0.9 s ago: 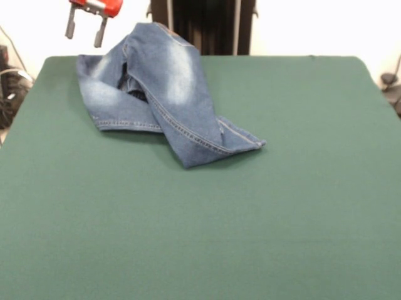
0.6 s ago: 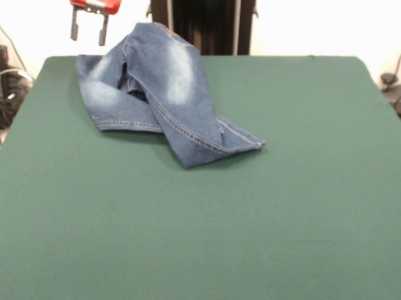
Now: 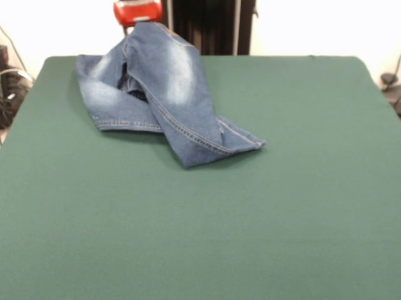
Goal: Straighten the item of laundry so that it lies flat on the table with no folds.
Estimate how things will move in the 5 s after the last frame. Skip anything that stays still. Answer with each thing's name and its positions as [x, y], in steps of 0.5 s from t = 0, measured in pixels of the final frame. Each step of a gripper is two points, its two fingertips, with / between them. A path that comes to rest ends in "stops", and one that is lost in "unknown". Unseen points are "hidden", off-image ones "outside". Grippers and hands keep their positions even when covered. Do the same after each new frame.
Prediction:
red robot gripper: [128, 53]/[155, 51] [140, 58]/[167, 55] [140, 59]/[167, 56] [150, 59]/[158, 58] [130, 55]/[138, 54] [106, 44]/[114, 44] [100, 42]/[109, 42] [108, 47]/[119, 47] [102, 48]/[128, 47] [101, 47]/[127, 46] [100, 45]/[126, 45]

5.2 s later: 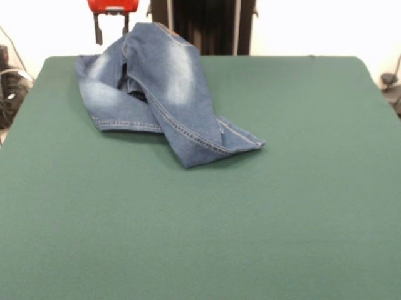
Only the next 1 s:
red robot gripper: [99, 44]/[125, 44] [97, 43]/[123, 41] [85, 36]/[112, 34]

